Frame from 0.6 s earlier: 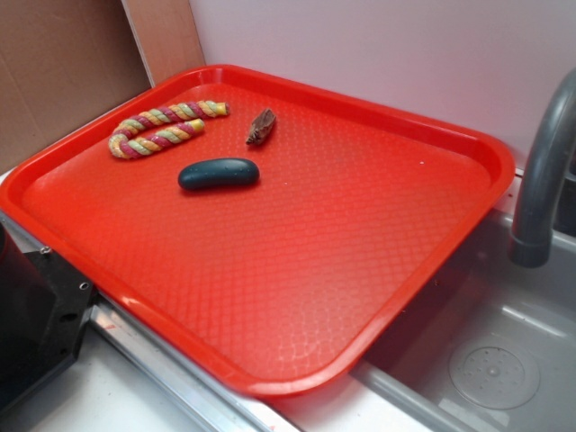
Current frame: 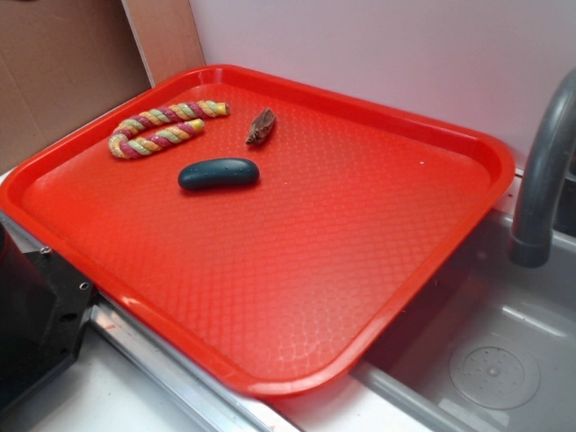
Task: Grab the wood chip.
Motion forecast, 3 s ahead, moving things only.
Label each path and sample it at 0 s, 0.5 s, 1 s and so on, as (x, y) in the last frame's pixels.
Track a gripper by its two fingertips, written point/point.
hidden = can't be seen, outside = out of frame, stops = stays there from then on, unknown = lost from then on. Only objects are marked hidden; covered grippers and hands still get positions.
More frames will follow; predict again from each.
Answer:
robot's right gripper: outside outside (144, 44)/(216, 26) (209, 92)/(272, 80) (231, 127)/(290, 118) (252, 139)/(285, 134) (241, 139)/(275, 136)

